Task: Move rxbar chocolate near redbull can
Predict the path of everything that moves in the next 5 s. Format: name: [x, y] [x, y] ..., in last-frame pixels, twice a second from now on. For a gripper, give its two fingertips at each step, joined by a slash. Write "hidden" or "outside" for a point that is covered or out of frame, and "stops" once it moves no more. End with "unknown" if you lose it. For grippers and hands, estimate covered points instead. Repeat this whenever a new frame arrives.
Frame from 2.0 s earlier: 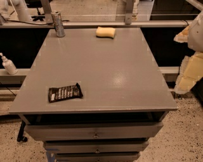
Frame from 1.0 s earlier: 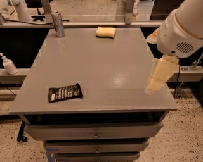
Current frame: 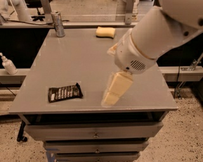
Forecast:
black rxbar chocolate bar: [65, 93] [65, 93] [65, 93] [65, 93] [65, 93] [65, 93] [65, 93] [67, 92] [69, 92] [74, 87] [83, 74]
robot gripper: [105, 105]/[108, 52] [90, 107]/[94, 56] [81, 100]/[84, 54] [81, 97]/[84, 55] [78, 100]/[82, 60] [78, 101]/[82, 67] [77, 96]/[79, 77] [80, 92]/[82, 79] [84, 89]/[84, 82] [87, 80]/[86, 77] [87, 59]/[87, 56]

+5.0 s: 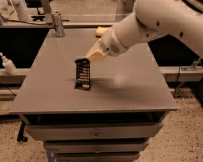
black rxbar chocolate bar: [83, 74] [84, 69] [80, 61] [74, 52] [70, 44] [67, 37] [66, 30] [70, 29] [69, 33] [69, 34] [69, 35]
robot gripper: [87, 59]/[87, 56] [86, 54]/[85, 52] [79, 47]/[78, 44] [70, 38]/[69, 35] [66, 31]/[65, 29] [62, 24]/[61, 23] [63, 17]/[62, 15] [66, 17]/[65, 15] [64, 22]/[63, 20] [63, 24]/[63, 23] [63, 26]/[62, 24]

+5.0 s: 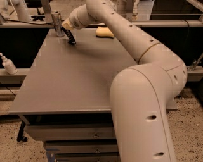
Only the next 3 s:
black rxbar chocolate bar: [69, 35] [71, 36] [75, 36] stops
robot gripper: [63, 26]/[62, 24] [62, 29]/[65, 23] [59, 38]/[70, 19] [62, 39]/[74, 19] [66, 39]/[82, 12] [83, 41]/[100, 12] [106, 45]/[124, 15]

